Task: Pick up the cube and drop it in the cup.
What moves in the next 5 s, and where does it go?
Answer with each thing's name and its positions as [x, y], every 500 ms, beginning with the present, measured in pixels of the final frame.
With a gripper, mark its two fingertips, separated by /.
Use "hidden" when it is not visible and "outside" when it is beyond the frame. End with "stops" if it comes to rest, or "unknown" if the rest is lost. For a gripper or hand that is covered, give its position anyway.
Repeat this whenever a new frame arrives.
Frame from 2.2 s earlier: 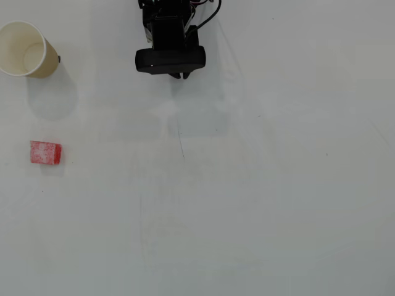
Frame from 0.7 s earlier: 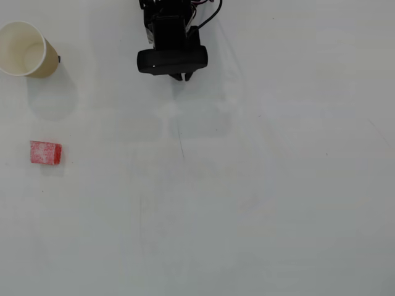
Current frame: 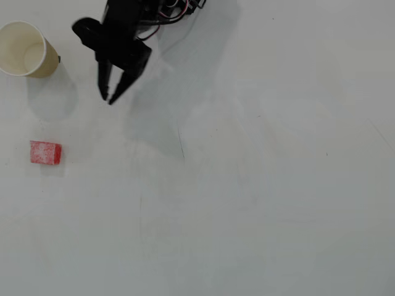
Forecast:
gripper: [107, 102]/[107, 102] [78, 83]/[78, 83] [79, 87]/[79, 87] [85, 98]/[64, 82] [81, 107]/[55, 89] [61, 123]/[34, 104] [48, 139]/[21, 120] [37, 148]/[12, 128] [36, 146]/[6, 122] [48, 155]/[16, 132] [57, 160]/[25, 138]

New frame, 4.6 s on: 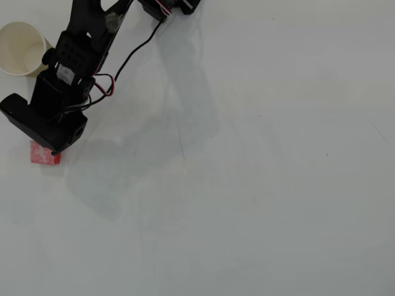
red cube: [46, 153] [46, 153] [46, 153] [47, 154] [40, 150] [34, 147] [34, 147] [32, 147] [30, 146] [22, 142] [22, 142]
gripper: [49, 157]/[17, 135] [58, 159]/[27, 137] [59, 169]/[27, 149] [60, 171]/[29, 152] [51, 167]/[21, 146] [43, 162]/[13, 140] [43, 162]/[9, 136] [45, 161]/[12, 135] [43, 160]/[11, 134] [36, 153]/[4, 126] [34, 165]/[1, 139]

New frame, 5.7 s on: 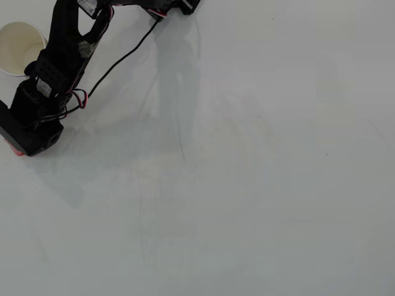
red cube: [22, 142] [22, 142] [22, 144] [23, 147] [26, 131] [33, 109] [26, 83] [17, 57] [14, 37] [17, 31] [20, 32]
gripper: [25, 157]/outside [29, 155]/[10, 138] [29, 155]/[19, 146] [28, 160]/[17, 151] [27, 147]/[15, 137] [38, 127]/[25, 117] [28, 102]/[15, 90] [12, 74]/[2, 61] [7, 50]/outside [12, 47]/[4, 33] [17, 48]/[10, 34]

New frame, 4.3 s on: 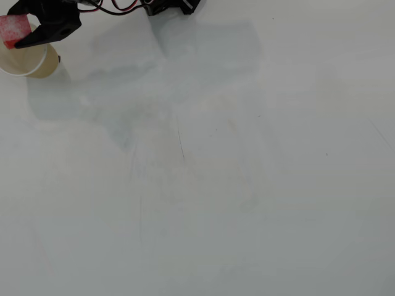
red cube: [15, 31] [20, 32] [22, 33] [33, 46] [23, 47] [19, 46] [20, 49] [28, 53] [37, 57] stops
gripper: [9, 47]/[2, 32] [17, 48]/[9, 34] [19, 48]/[11, 34] [33, 60]/[25, 47] [20, 63]/[12, 50] [21, 62]/[13, 49] [17, 64]/[9, 51] [20, 66]/[6, 46] [20, 66]/outside [27, 84]/[14, 69] [67, 119]/[65, 117]

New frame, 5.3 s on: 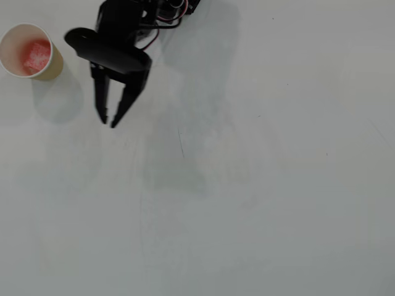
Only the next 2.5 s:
gripper: [111, 131]/[110, 130] [169, 112]/[168, 112] [182, 89]/[182, 89] [185, 78]/[185, 78] stops

